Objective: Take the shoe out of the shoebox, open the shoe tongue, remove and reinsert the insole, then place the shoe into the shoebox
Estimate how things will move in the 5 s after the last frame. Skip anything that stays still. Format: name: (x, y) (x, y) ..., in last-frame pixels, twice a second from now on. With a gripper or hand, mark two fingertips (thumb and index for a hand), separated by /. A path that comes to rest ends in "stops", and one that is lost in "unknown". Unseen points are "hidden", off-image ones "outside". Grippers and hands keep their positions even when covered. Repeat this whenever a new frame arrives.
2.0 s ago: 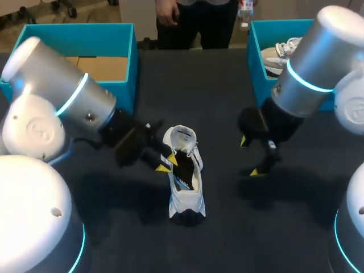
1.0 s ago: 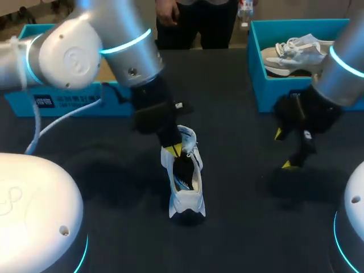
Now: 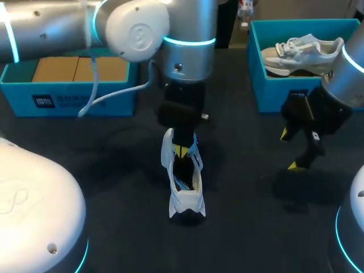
hand on the left: outside outside outside (178, 15)/(175, 22) (172, 19)/(170, 26) (149, 24)/(144, 30) (152, 28)/(150, 35) (173, 33)/(169, 39) (183, 37)/(178, 44) (187, 39)/(182, 46) (190, 41)/(185, 48)
robot's left gripper: (182, 155)/(182, 155) (181, 150)/(180, 150) (181, 156)/(180, 156) (180, 161)/(179, 161) (177, 173)/(176, 172) (175, 179)/(174, 178) (181, 181)/(181, 181) (175, 181)/(175, 181) (179, 189)/(178, 189) (177, 191)/(177, 190) (177, 197)/(177, 196)

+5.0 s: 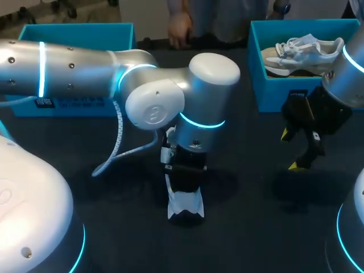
robot's left gripper: (177, 197)/(177, 196) (173, 180)/(173, 180) (173, 182)/(173, 182) (179, 185)/(178, 185) (179, 180)/(178, 180) (173, 184)/(172, 184) (179, 185)/(178, 185) (186, 193)/(185, 193) (187, 195)/(186, 195) (186, 183)/(185, 183) (188, 178)/(181, 178)

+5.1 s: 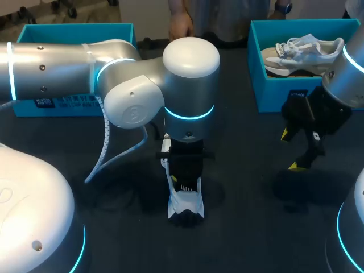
hand on the left: (192, 39)/(188, 46) (192, 38)/(188, 45) (192, 34)/(188, 42) outside outside outside outside outside outside outside (130, 8)/(126, 15)
robot's left gripper: (189, 178)/(178, 178) (199, 173)/(168, 175) (197, 160)/(166, 162) (194, 142)/(163, 144) (184, 126)/(170, 127) (186, 137)/(175, 137) (181, 157)/(173, 157) (185, 159)/(176, 159) (193, 167)/(181, 169) (190, 162)/(157, 171) (191, 163)/(162, 177)

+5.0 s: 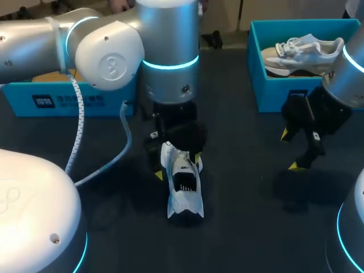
white sneaker with black logo: (183, 176) (183, 176) (183, 176) (184, 174) (185, 172) (187, 169) (185, 154) (166, 111) (154, 86) (136, 61) (103, 32)
hand on the left: (130, 8)/(126, 15) (128, 11)/(124, 18) (126, 14)/(122, 21) (125, 15)/(122, 22) (125, 15)/(121, 22) (125, 16)/(121, 22) (125, 16)/(122, 23) outside outside outside outside
robot's left gripper: (191, 163)/(162, 177) (189, 163)/(169, 184) (187, 177)/(179, 205) (185, 184)/(180, 212) (188, 199)/(185, 222) (187, 208)/(187, 212) (183, 191)/(182, 195) (164, 142)/(163, 145) (145, 115)/(144, 119) (132, 88)/(131, 91) (93, 55)/(92, 58)

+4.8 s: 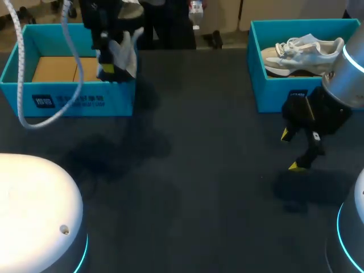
white sneaker with black logo: (119, 42) (81, 21) (56, 16) (39, 15) (32, 13) (40, 15) (47, 22) (55, 28) (66, 35) (73, 45) (72, 52)
robot's left gripper: (109, 67)/(109, 70) (64, 40)/(63, 43) (47, 34)/(46, 36) (16, 29)/(13, 31) outside outside outside (2, 27)/outside (18, 33)/(14, 32) (27, 43)/(23, 42) (27, 52)/(23, 52)

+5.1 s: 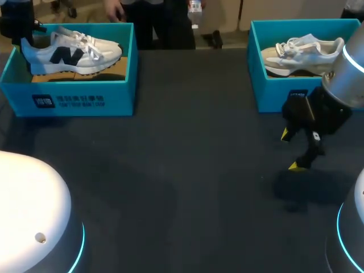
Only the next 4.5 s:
white sneaker with black logo: (72, 53) (73, 60) (77, 71) (75, 79) (76, 81) stops
robot's left gripper: (26, 52)/(22, 51) (28, 58)/(24, 57) (34, 71)/(30, 70) (31, 79)/(27, 77) (32, 84)/(28, 83) (34, 88)/(30, 87) (39, 87)/(31, 85) (49, 82)/(23, 77) (42, 67)/(14, 66) (28, 55)/outside

